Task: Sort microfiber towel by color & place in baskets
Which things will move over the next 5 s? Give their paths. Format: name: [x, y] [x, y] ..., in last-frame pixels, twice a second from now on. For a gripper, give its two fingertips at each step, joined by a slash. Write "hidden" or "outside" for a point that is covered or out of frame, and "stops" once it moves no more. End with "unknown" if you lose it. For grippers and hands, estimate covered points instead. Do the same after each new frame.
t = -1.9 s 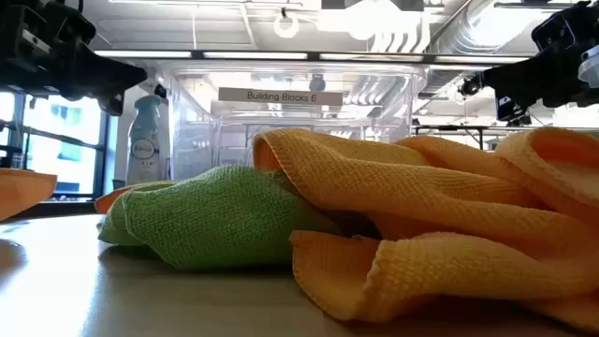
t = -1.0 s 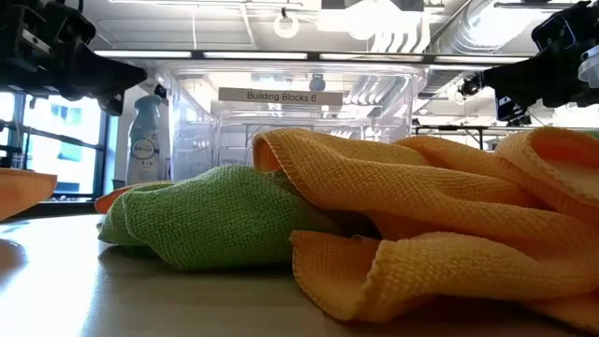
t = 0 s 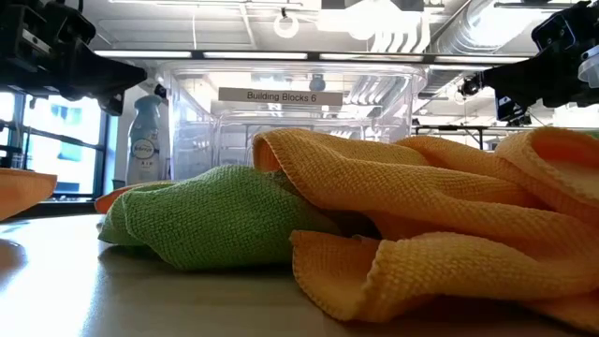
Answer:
robot's left gripper: [145, 74]/[145, 74] [145, 74]/[145, 74] [145, 74]/[145, 74] [146, 58]/[146, 58] [169, 62]/[169, 62] [212, 66]/[212, 66] [218, 92]/[222, 90] [191, 134]/[200, 127] [172, 145]/[178, 142] [185, 150]/[190, 146] [178, 190]/[184, 189]

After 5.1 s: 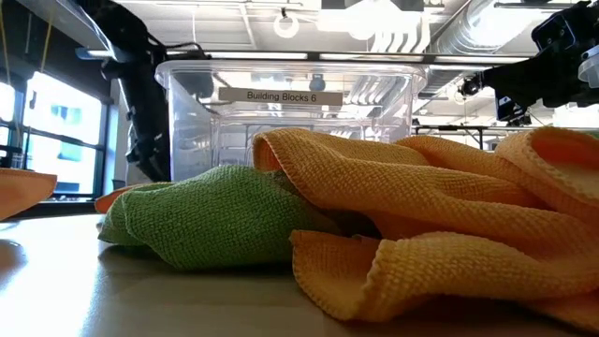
orange microfiber towel: [140, 198] [150, 151] [168, 94] [256, 56] [287, 23] [291, 27] [261, 51] [292, 81] [318, 108] [315, 122] [306, 128]
robot's left gripper: [174, 197]/[181, 196] [173, 157]/[173, 157] [202, 39]/[202, 39] outside outside outside outside outside [327, 64]/[328, 64] [303, 89]/[319, 86] [266, 86]/[286, 84]

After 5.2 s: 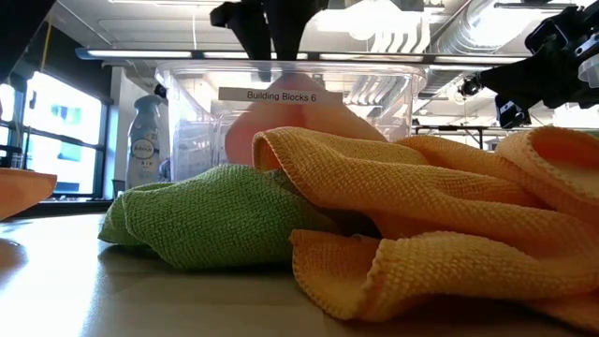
orange microfiber towel: [301, 129] [286, 150] [270, 170] [267, 174] stops
orange microfiber towel: hidden hidden hidden hidden hidden hidden hidden hidden hidden [416, 140] [371, 101]
robot's left gripper: [266, 82]/[284, 79] [290, 76]/[302, 69] [299, 55]/[303, 48] [276, 69]/[280, 62] [202, 62]/[204, 50] [167, 56]/[166, 41] [166, 57]/[163, 42] [166, 57]/[164, 41] [166, 59]/[166, 43] [167, 60]/[167, 46] [168, 61]/[169, 48]
robot's right gripper: [478, 81]/[478, 81] [471, 85]/[471, 85] [465, 76]/[465, 76] [452, 46]/[452, 46] [413, 69]/[413, 69] [426, 131]/[431, 131] [430, 164]/[448, 162] [426, 176]/[438, 175] [432, 175]/[432, 175] [421, 113]/[421, 113] outside

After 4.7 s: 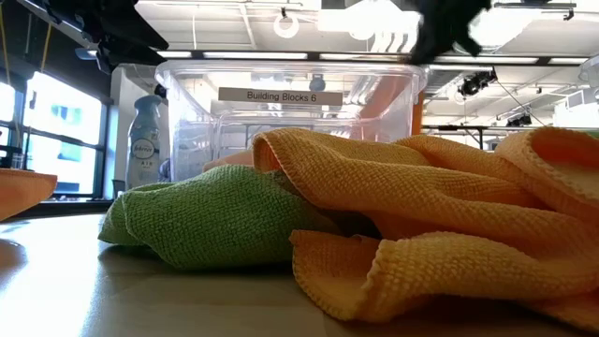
orange microfiber towel: [393, 126] [356, 84] [331, 51] [326, 67] [320, 83] [296, 98] [279, 108] [266, 138] [258, 160] [255, 161] [253, 157]
robot's left gripper: [168, 61]/[168, 47] [168, 61]/[169, 48] [168, 61]/[169, 48] [168, 61]/[169, 48] [161, 71]/[162, 59] [161, 71]/[162, 59] [157, 77]/[158, 65] [158, 80]/[158, 69] stops
robot's right gripper: [406, 59]/[406, 59] outside outside outside outside outside [318, 22]/[318, 22] [277, 92]/[277, 92] [274, 158]/[274, 158] [263, 183]/[263, 183] [235, 133]/[253, 142]

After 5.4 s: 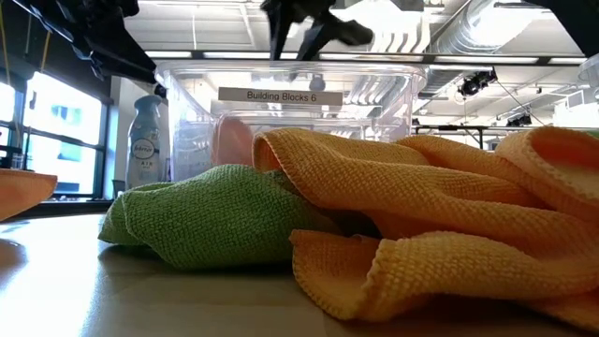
green microfiber towel: hidden hidden hidden hidden hidden hidden hidden hidden [476, 141] [467, 96] [459, 52]
robot's left gripper: [158, 79]/[156, 69] [157, 79]/[155, 69] [158, 78]/[157, 68] [169, 68]/[169, 57] [186, 85]/[189, 75] [191, 88]/[196, 79] stops
robot's right gripper: [280, 65]/[296, 73] [337, 61]/[338, 62] [401, 66]/[401, 66] [458, 96]/[458, 96] [483, 119]/[485, 120] [489, 162]/[504, 162] [494, 202]/[508, 200] [510, 197]/[510, 197] [463, 89]/[463, 89] [468, 34]/[468, 34] outside

